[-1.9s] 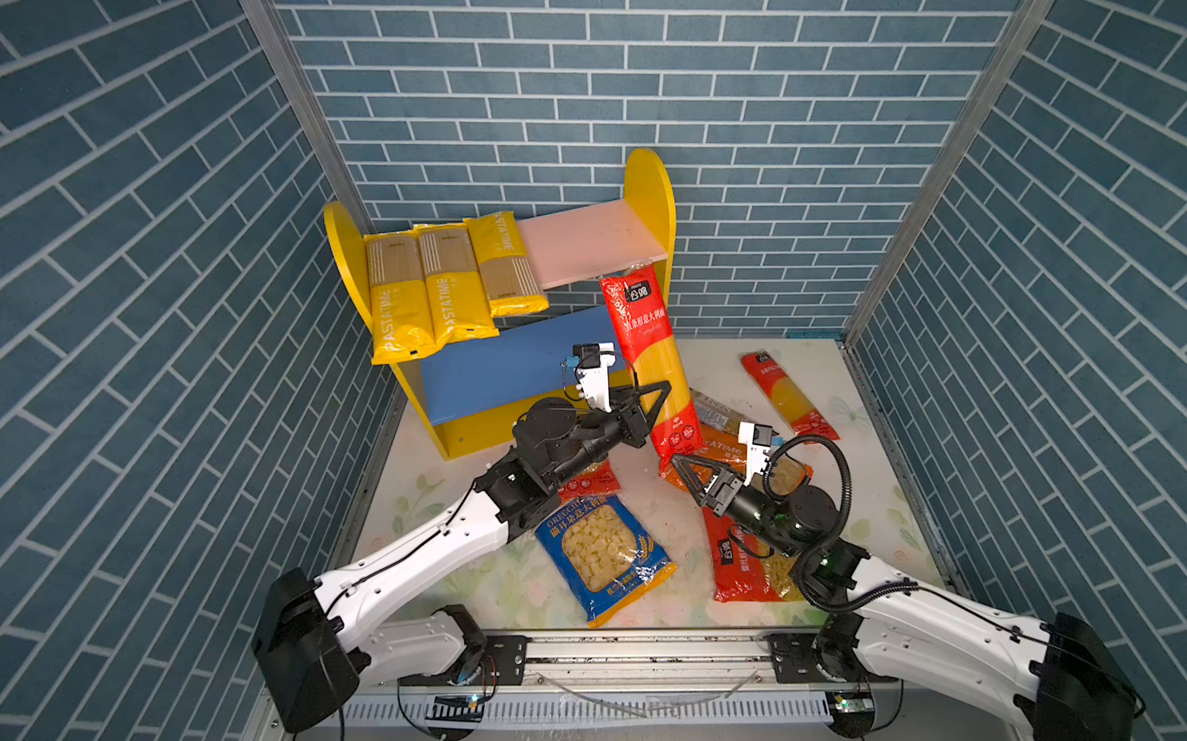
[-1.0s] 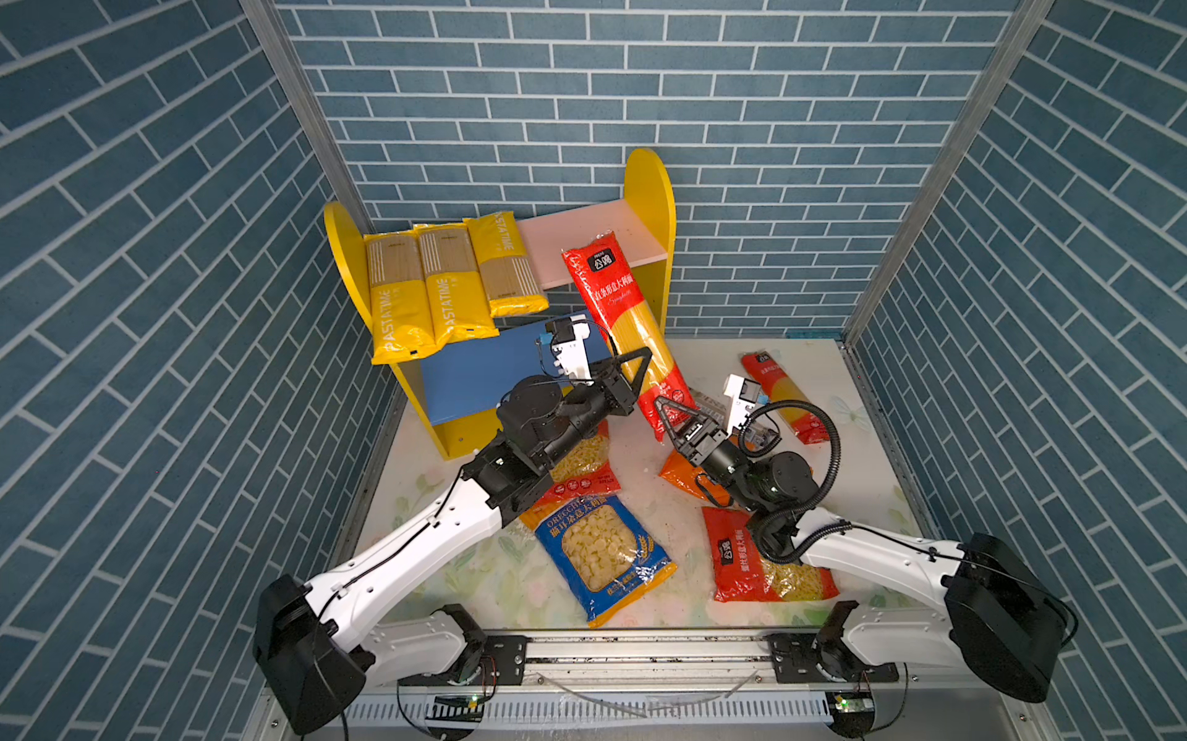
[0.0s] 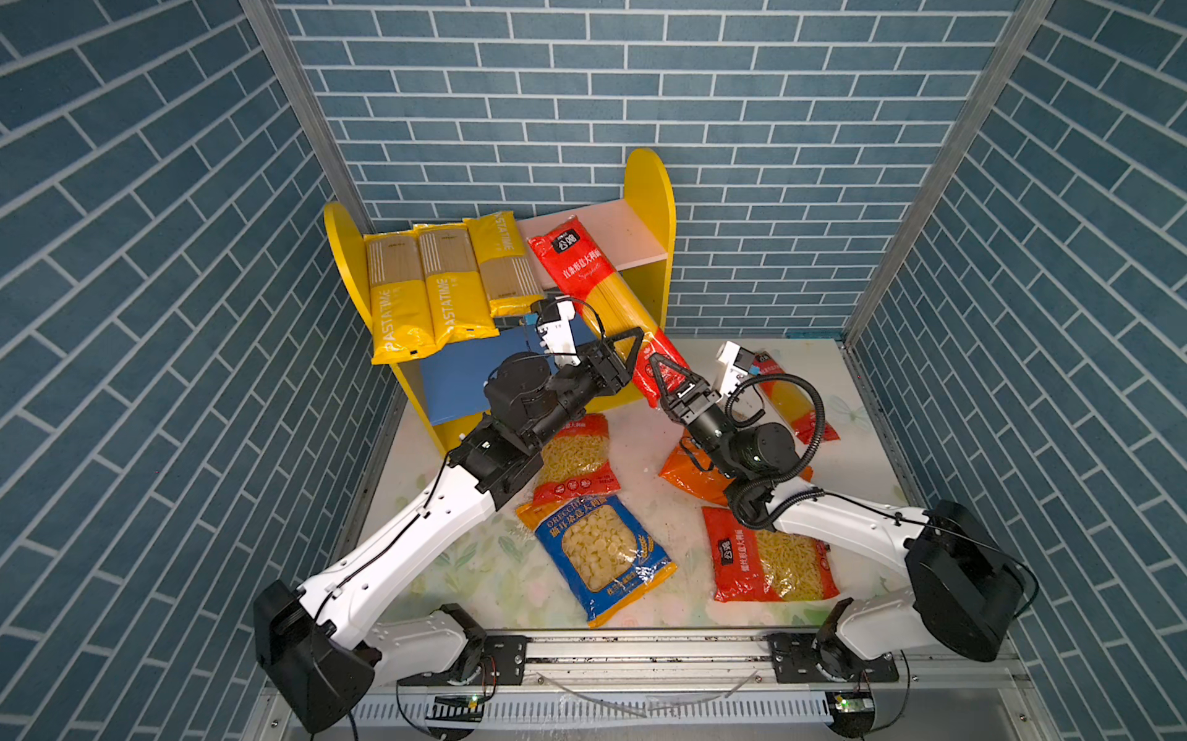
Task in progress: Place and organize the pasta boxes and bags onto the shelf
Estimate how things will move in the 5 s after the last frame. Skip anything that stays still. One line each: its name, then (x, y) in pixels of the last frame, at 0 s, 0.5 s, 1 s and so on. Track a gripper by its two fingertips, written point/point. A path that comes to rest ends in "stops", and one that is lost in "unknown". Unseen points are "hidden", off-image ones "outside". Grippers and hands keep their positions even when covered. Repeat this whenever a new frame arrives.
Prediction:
red spaghetti bag: (608, 308) (601, 280) (567, 259) (547, 247) (551, 248) (555, 256) stops
robot's left gripper: (622, 337)/(642, 332) (573, 385)/(597, 383) (520, 448)/(547, 444) (519, 466)/(546, 461) (523, 470)/(550, 465) (529, 469)/(556, 465) (580, 472)/(609, 476) (640, 488)/(671, 502) (666, 491)/(697, 506) stops
robot's right gripper: (655, 354)/(654, 355) (633, 320)/(633, 323) (586, 281)/(587, 286) (555, 260)/(561, 275) (554, 265)/(561, 282) (598, 299)/(607, 315) (628, 331)/(637, 343) (733, 391)/(749, 406) (831, 424)/(843, 451) (814, 432)/(820, 455) (812, 436)/(812, 437)

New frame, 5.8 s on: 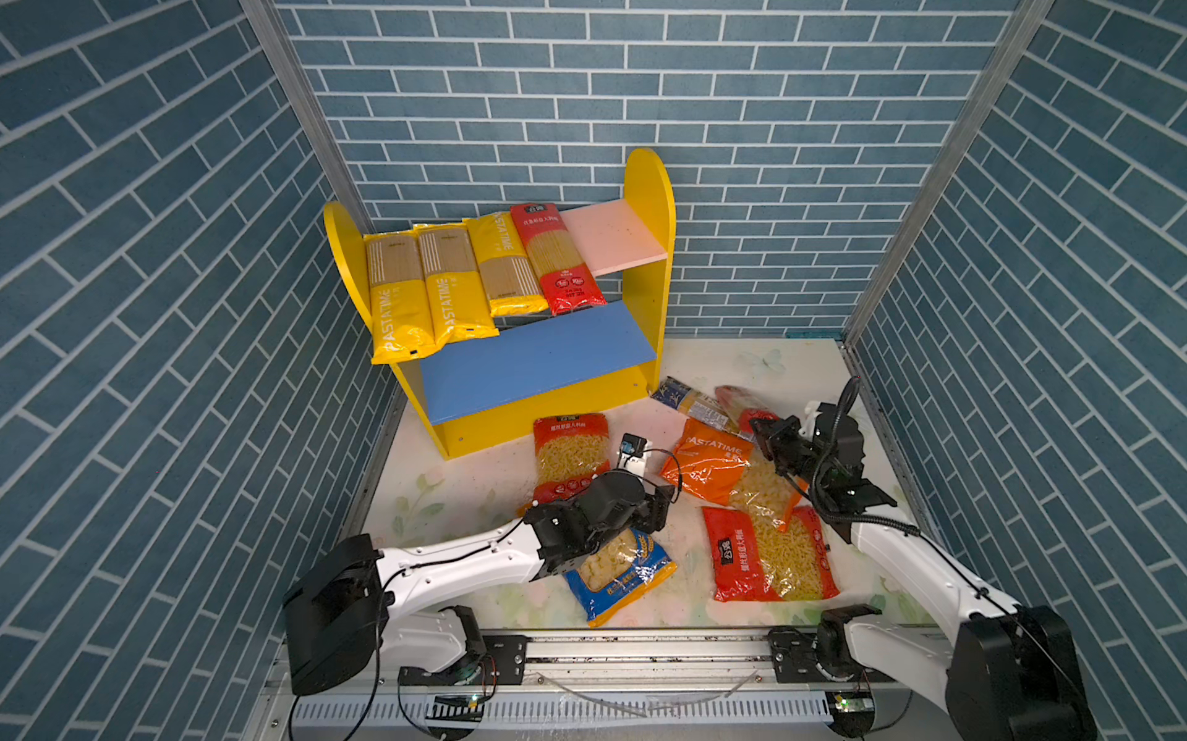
red spaghetti bag: (757, 419) (729, 443) (723, 450) (723, 450) (723, 450) (722, 449) (721, 448) (721, 446) (686, 452) (660, 454) (649, 451)
robot's left gripper: (641, 478)/(673, 490) (633, 475)/(664, 485) (641, 470)/(672, 476) (690, 463)/(719, 467) (703, 470)/(727, 469) (710, 469)/(723, 469) (711, 469)/(716, 468) (704, 469)/(717, 469) (657, 461)/(679, 462) (618, 456)/(640, 452) (625, 442)/(633, 440)
robot's right gripper: (752, 421)/(752, 421) (716, 492)/(716, 493) (730, 487)/(745, 499) (748, 452)/(762, 466) (732, 456)/(745, 470) (723, 453)/(732, 465) (720, 462)/(725, 469) (722, 454)/(725, 459) (700, 458)/(703, 461) (656, 477)/(658, 478) (648, 475)/(649, 476)

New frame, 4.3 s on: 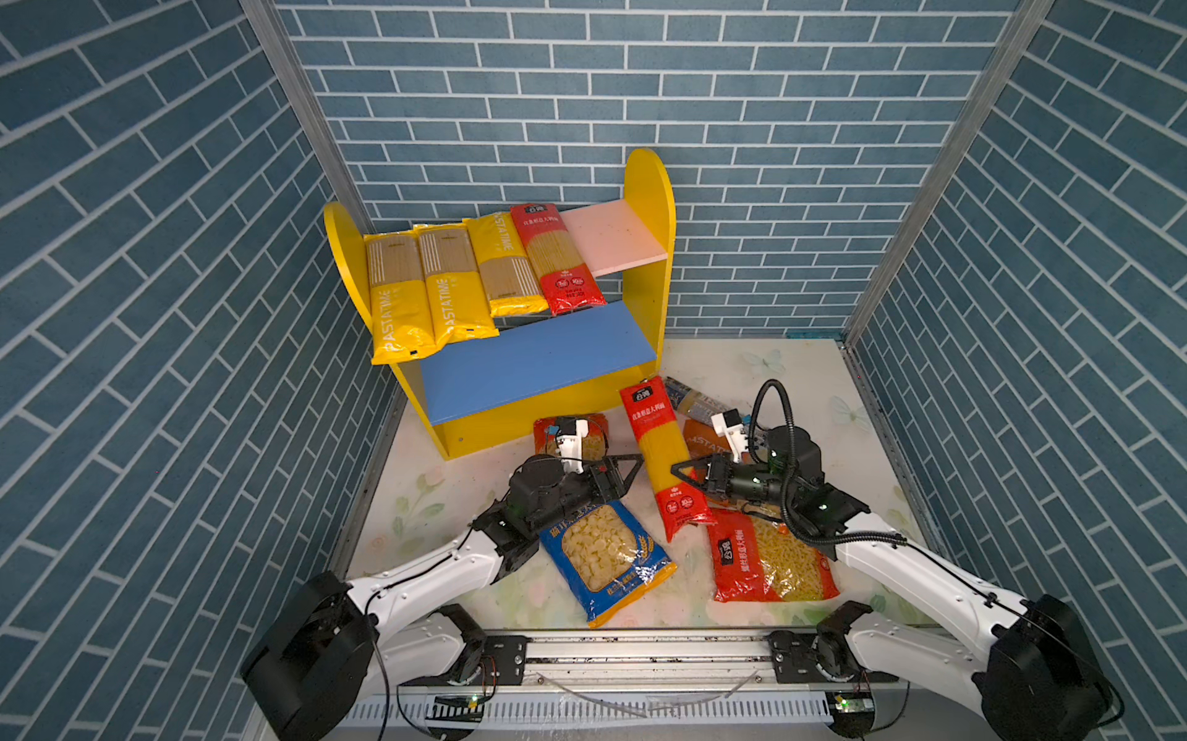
red spaghetti bag: (664, 456) (653, 452) (643, 449) (630, 445) (609, 440) (601, 434) (601, 429) (604, 425) (609, 427) (648, 427) (700, 411)
robot's left gripper: (618, 463)/(643, 459) (621, 447)/(635, 444) (627, 440)/(639, 436) (629, 430)/(635, 427) (593, 425)/(599, 421) (599, 423)/(604, 420) (598, 411)/(602, 408) (601, 411)/(605, 407) (600, 412)/(606, 405) (588, 425)/(600, 415) (575, 449)/(593, 439)
robot's right gripper: (672, 468)/(675, 470) (649, 475)/(649, 476) (646, 469)/(645, 471) (654, 466)/(653, 471) (653, 484)/(658, 492) (651, 482)/(660, 495) (651, 481)/(659, 493) (637, 461)/(639, 469) (640, 455)/(640, 457) (687, 445)/(688, 448) (727, 436)/(731, 439)

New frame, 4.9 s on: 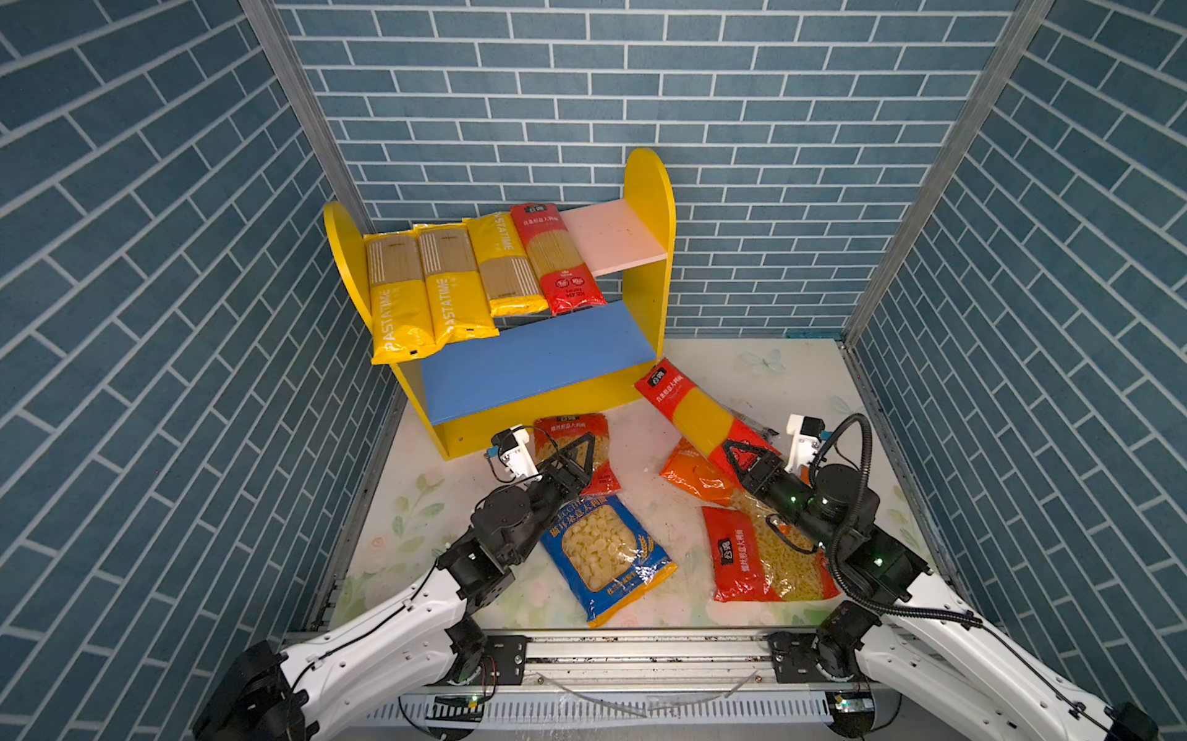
red spaghetti bag: (705, 422) (683, 365) (661, 308) (639, 261) (612, 233) (593, 237) stops
robot's left gripper: (576, 447)/(593, 437) (574, 454)/(593, 444) (567, 457)/(584, 448) (568, 464)/(588, 455) (561, 473)/(580, 463) (563, 477)/(582, 467) (566, 478)/(586, 467) (569, 476)/(588, 466) (569, 477)/(589, 467) (599, 474)/(627, 472) (657, 488)/(686, 493)
robot's right gripper: (726, 443)/(729, 446) (722, 387)/(724, 389) (690, 330)/(692, 332) (662, 246)/(666, 251) (627, 244)/(630, 252) (600, 241)/(607, 259) (613, 245)/(622, 271) (592, 230)/(603, 259) (620, 255)/(635, 287) (707, 354)/(724, 375) (780, 418)/(800, 444)

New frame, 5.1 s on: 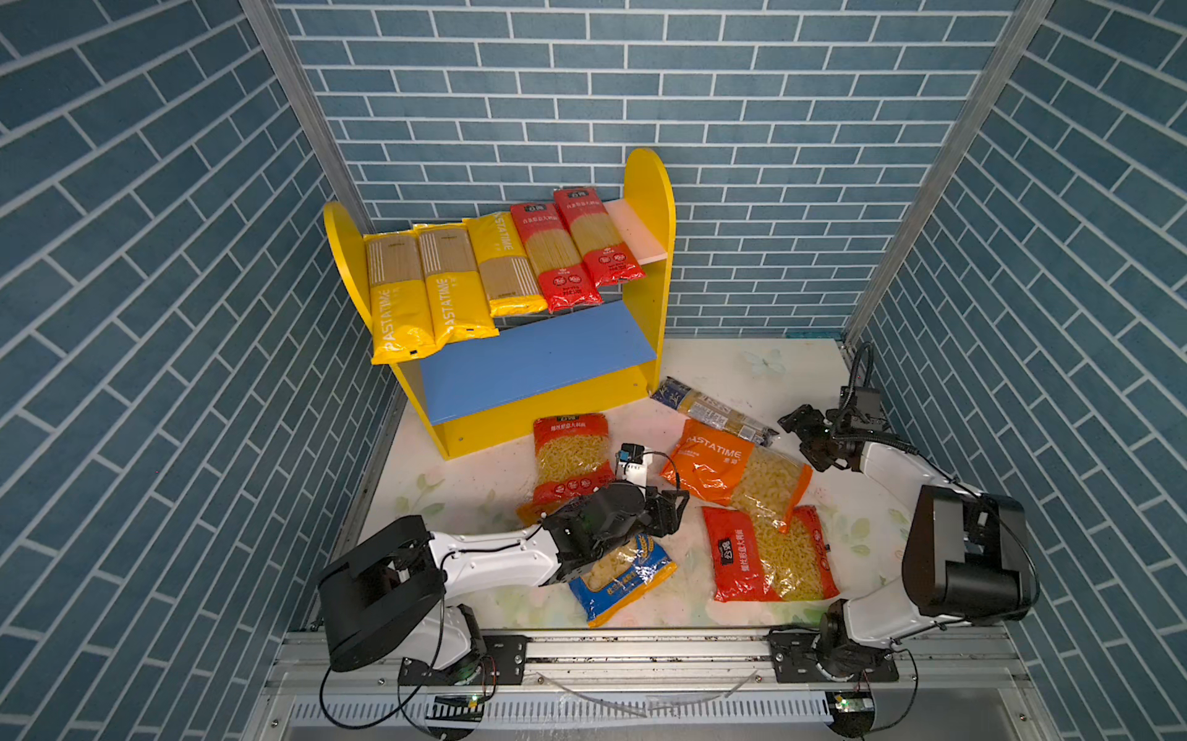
blue and yellow spaghetti bag: (714, 411) (714, 411) (712, 411) (715, 415) (707, 434) (671, 462) (648, 492) (637, 505) stops
robot's left gripper: (659, 490)/(688, 495) (660, 490)/(689, 495) (660, 490)/(689, 495) (642, 476)/(671, 480) (617, 484)/(645, 484) (558, 490)/(586, 484) (531, 509)/(565, 499) (573, 510)/(606, 510) (605, 520)/(628, 521) (619, 523)/(626, 523) (601, 503)/(622, 502)
robot's right gripper: (779, 422)/(800, 448) (763, 422)/(779, 446) (759, 427)/(764, 437) (765, 416)/(766, 416) (754, 434)/(755, 434) (663, 478)/(664, 478) (605, 584)/(609, 560) (654, 501)/(672, 497) (647, 504)/(664, 514) (630, 493)/(640, 503) (636, 493)/(640, 495)

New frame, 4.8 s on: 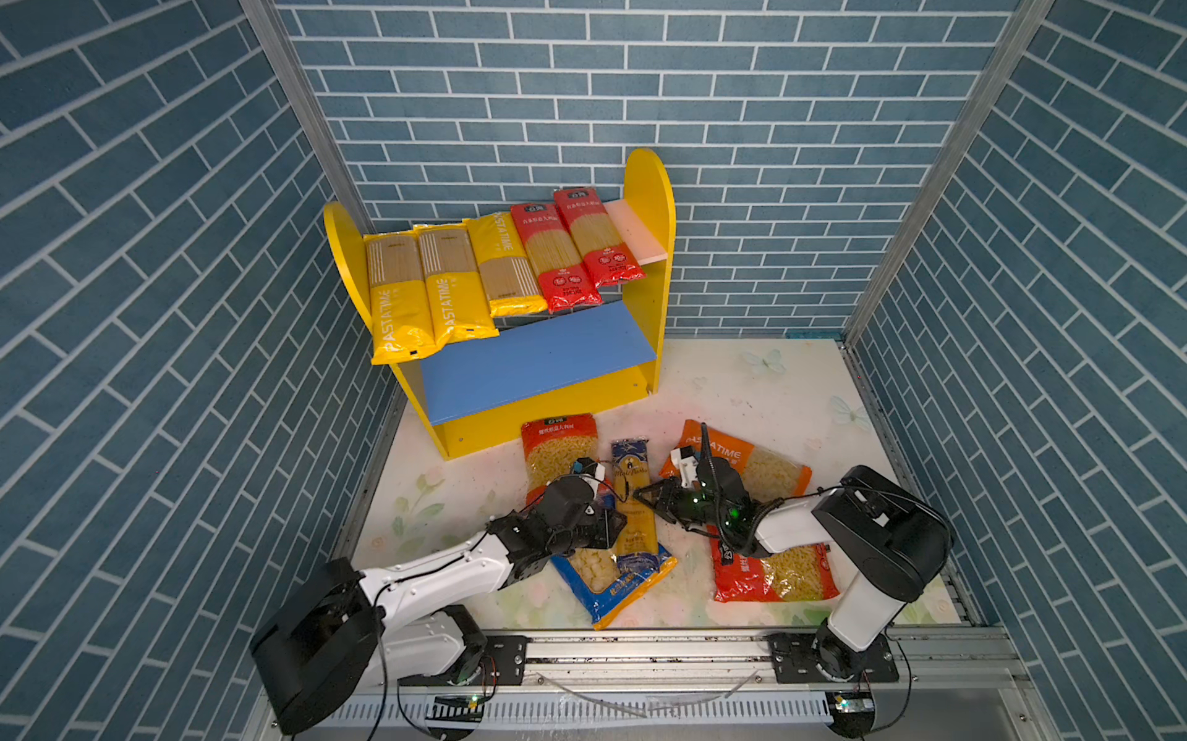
blue and yellow spaghetti bag: (634, 504) (642, 495) (629, 498) (627, 484) (610, 456) (603, 441) (604, 436) (606, 433) (651, 417) (701, 365) (688, 286)
robot's left gripper: (616, 520)/(627, 521) (585, 482)/(613, 476) (616, 455)/(630, 450) (619, 438)/(625, 435) (581, 408)/(586, 405) (583, 404)/(588, 399) (585, 398)/(589, 394) (585, 392)/(589, 387) (575, 402)/(589, 387) (559, 430)/(578, 417) (557, 447)/(576, 435)
robot's right gripper: (634, 494)/(638, 498) (640, 486)/(643, 488) (621, 488)/(623, 489) (625, 476)/(630, 477) (666, 484)/(668, 485) (657, 483)/(666, 492) (643, 478)/(649, 485) (642, 467)/(643, 470) (662, 456)/(663, 458) (744, 406)/(748, 408) (704, 331)/(709, 332)

